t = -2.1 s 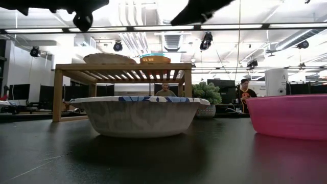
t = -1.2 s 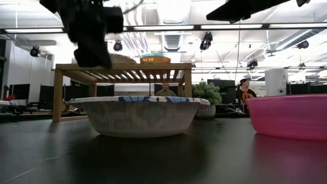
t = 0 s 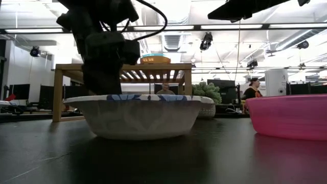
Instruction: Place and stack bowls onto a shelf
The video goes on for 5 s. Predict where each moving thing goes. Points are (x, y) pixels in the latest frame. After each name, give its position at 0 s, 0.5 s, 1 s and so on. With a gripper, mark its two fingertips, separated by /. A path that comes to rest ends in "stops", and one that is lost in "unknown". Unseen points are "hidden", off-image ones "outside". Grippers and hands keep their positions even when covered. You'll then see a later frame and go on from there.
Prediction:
blue-patterned paper bowl: (139, 116) (131, 112) (132, 79) (125, 21) (114, 40) (113, 53) (113, 55) stops
left gripper: (119, 110)/(107, 108) (109, 107)/(104, 105) (124, 67)/(121, 64) (114, 15)/(112, 13) (101, 35)/(99, 33) (103, 48)/(101, 47) (104, 44)/(101, 44) (105, 46)/(102, 46) (106, 52)/(102, 51) (110, 37)/(108, 35) (119, 10)/(117, 7)
right gripper: (207, 16)/(209, 18) (207, 16)/(209, 18) (207, 16)/(209, 18) (207, 16)/(209, 18) (207, 16)/(209, 18) (207, 16)/(209, 18) (207, 16)/(209, 19) (207, 17)/(209, 19) (207, 17)/(209, 19) (208, 18)/(209, 20) (209, 32)/(211, 35)

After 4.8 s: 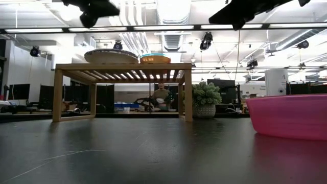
green plastic bowl: hidden hidden hidden hidden hidden hidden hidden (229, 36) (179, 16) (165, 37) (160, 46)
left gripper: (120, 14)/(118, 10) (118, 7)/(116, 4) (117, 11)/(115, 7) (118, 13)/(116, 9) (117, 15)/(115, 11) (116, 13)/(114, 10) (115, 10)/(113, 7) (113, 6)/(111, 3) (109, 3)/(107, 1) (108, 4)/(106, 1) (107, 4)/(105, 1)
right gripper: (208, 19)/(210, 22) (216, 55)/(219, 57) (246, 74)/(250, 76) (259, 78)/(268, 82) (286, 100)/(297, 101) (273, 84)/(282, 83) (251, 58)/(257, 56) (217, 22)/(220, 21) (173, 8)/(176, 6) (158, 33)/(160, 31) (154, 34)/(158, 35)

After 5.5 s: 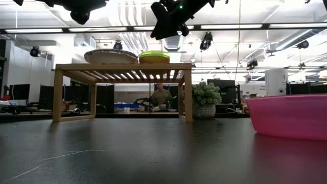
left gripper: (106, 5)/(104, 2) (105, 8)/(103, 4) (105, 12)/(103, 8) (110, 18)/(109, 13) (112, 21)/(111, 15) (90, 24)/(89, 15) outside outside outside outside outside
right gripper: (151, 36)/(157, 39) (146, 37)/(151, 40) (149, 26)/(151, 29) (170, 25)/(174, 29) (188, 23)/(193, 29) (189, 21)/(194, 28) (190, 22)/(194, 28) (189, 18)/(191, 21) stops

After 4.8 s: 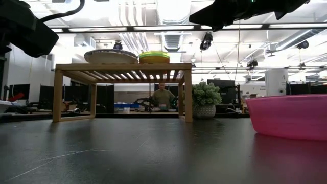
white paper bowl: hidden (3, 84) (99, 7) (126, 22) (119, 39) (111, 55) stops
left gripper: outside outside outside (121, 17)/(119, 14) (117, 32)/(115, 30) (114, 48)/(112, 47) (114, 48)/(112, 47) (114, 51)/(112, 50) (113, 54)/(110, 53) (113, 44)/(109, 43) (113, 27)/(109, 25)

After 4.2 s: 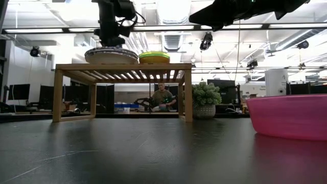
pink plastic bowl: (301, 117) (301, 117) (301, 117) (301, 117) (301, 117) (301, 117) (300, 117) (298, 117) (228, 53) (166, 11) (163, 30)
left gripper: (112, 55)/(109, 54) (113, 37)/(109, 36) (113, 19)/(110, 18) (113, 2)/(110, 0) (101, 10)/(99, 6) (95, 6)/(91, 4) stops
right gripper: (189, 18)/(191, 21) (190, 20)/(192, 24) (191, 22)/(192, 27) (192, 24)/(193, 30) (213, 47)/(215, 49) (233, 79)/(235, 76) (247, 91)/(249, 89) (261, 102)/(263, 102) (220, 57)/(224, 56) (175, 11)/(179, 12) (176, 30)/(179, 32)

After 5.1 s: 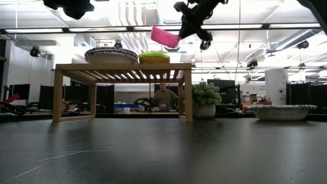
pink plastic bowl: (166, 37) (162, 43) (159, 49) (156, 55) (156, 55) (156, 55) (156, 55) (156, 55) (156, 55) (156, 55) hidden
white paper bowl: (282, 112) (282, 112) (282, 112) (282, 112) (282, 112) (282, 112) (282, 112) (282, 112) (277, 107) (242, 77) (183, 39)
left gripper: (95, 8)/(92, 6) (94, 9)/(91, 7) (94, 11)/(91, 8) (93, 12)/(90, 9) (96, 13)/(93, 10) (99, 14)/(96, 11) (107, 2)/(104, 2) outside outside outside outside
right gripper: (178, 36)/(181, 38) (170, 32)/(173, 35) (162, 28)/(164, 31) (153, 24)/(156, 27) (175, 9)/(177, 13) (224, 40)/(227, 43) (252, 79)/(260, 79) (257, 108)/(265, 105) (258, 104)/(261, 102) (238, 56)/(241, 54) (209, 3)/(212, 4)

